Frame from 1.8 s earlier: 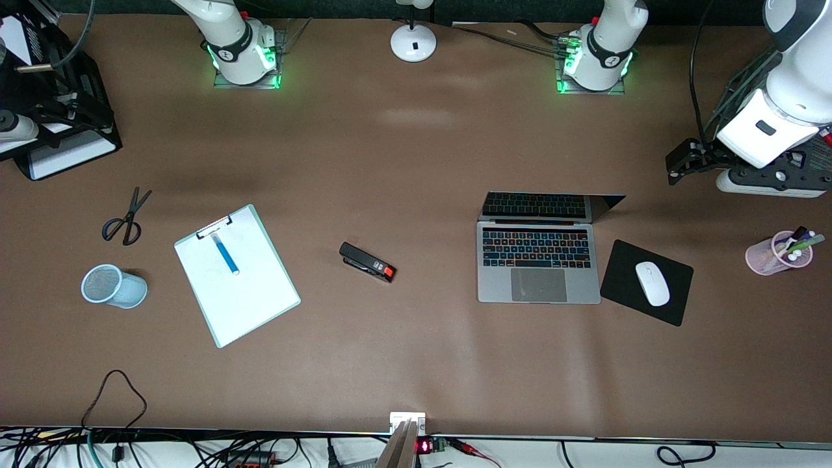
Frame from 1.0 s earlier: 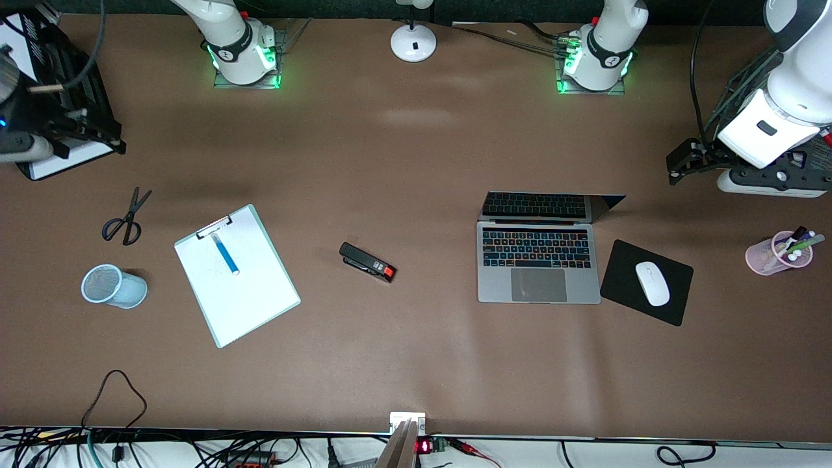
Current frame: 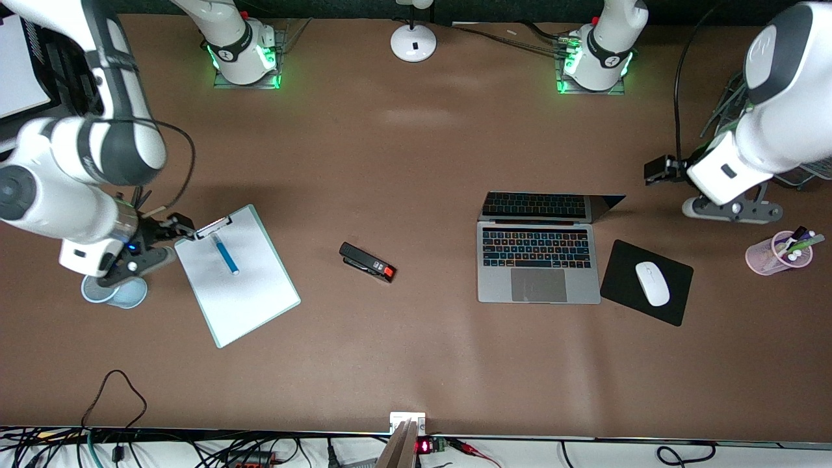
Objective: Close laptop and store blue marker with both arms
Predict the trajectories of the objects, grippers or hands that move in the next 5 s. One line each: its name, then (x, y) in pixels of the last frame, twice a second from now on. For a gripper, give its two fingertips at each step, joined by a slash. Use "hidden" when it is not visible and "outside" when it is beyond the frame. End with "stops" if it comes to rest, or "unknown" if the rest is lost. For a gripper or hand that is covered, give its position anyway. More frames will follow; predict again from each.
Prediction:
blue marker: (225, 254) (225, 254) (225, 254) (225, 254) (225, 254) (225, 254) (225, 254) hidden hidden (127, 273) (88, 276)
robot's left gripper: (647, 181)/(694, 186) (640, 181)/(664, 185) (623, 161)/(623, 161) (555, 169)/(556, 170) (555, 188)/(556, 188) (560, 215)/(561, 215) (546, 241)/(547, 241) (537, 269)/(537, 269) (535, 290)/(535, 290) (536, 299)/(537, 299) (545, 291)/(545, 291)
robot's right gripper: (158, 254)/(191, 238) (192, 268)/(214, 256) (208, 272)/(226, 260) (218, 278)/(234, 266) (224, 279)/(238, 269) (226, 278)/(238, 269) (228, 276)/(238, 269) (223, 283)/(229, 279) (186, 286)/(192, 281) (139, 278)/(144, 271) (96, 284)/(100, 276)

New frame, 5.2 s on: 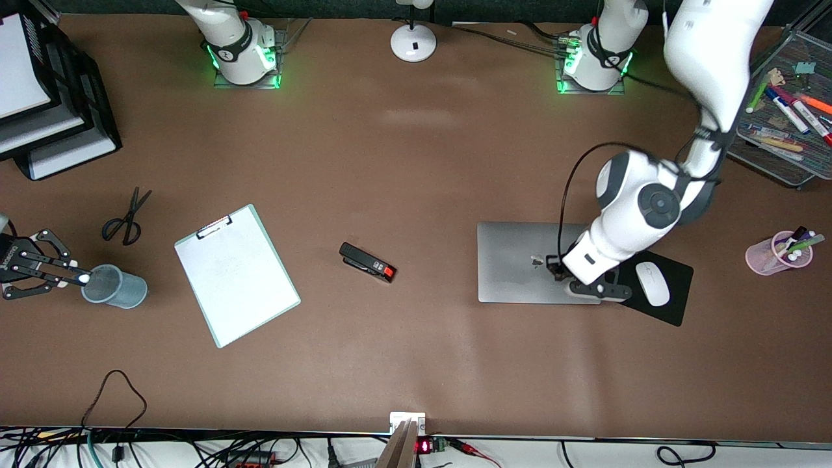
blue marker: (74, 276) (91, 280) (92, 281) (107, 281) (112, 280) stops
robot's left gripper: (555, 278)/(555, 278) (570, 239)/(584, 241) (571, 215)/(611, 220) (610, 179)/(658, 186) (663, 165)/(715, 173) (676, 166)/(727, 171) (678, 153)/(729, 159) stops
robot's right gripper: (88, 283)/(92, 275) (100, 287)/(103, 280) (100, 288)/(103, 281) (95, 288)/(102, 275) (85, 291)/(103, 254) (79, 284)/(99, 248) (78, 272)/(106, 239) (89, 248)/(126, 226) (88, 215)/(132, 207) (54, 166)/(107, 163) (49, 130)/(103, 132)

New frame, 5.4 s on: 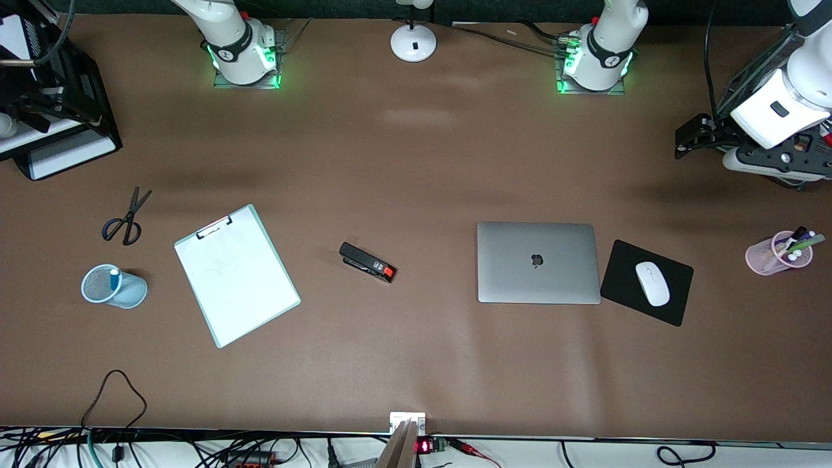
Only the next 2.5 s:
robot's right gripper: (49, 128)/(103, 130) (47, 149)/(99, 152) stops

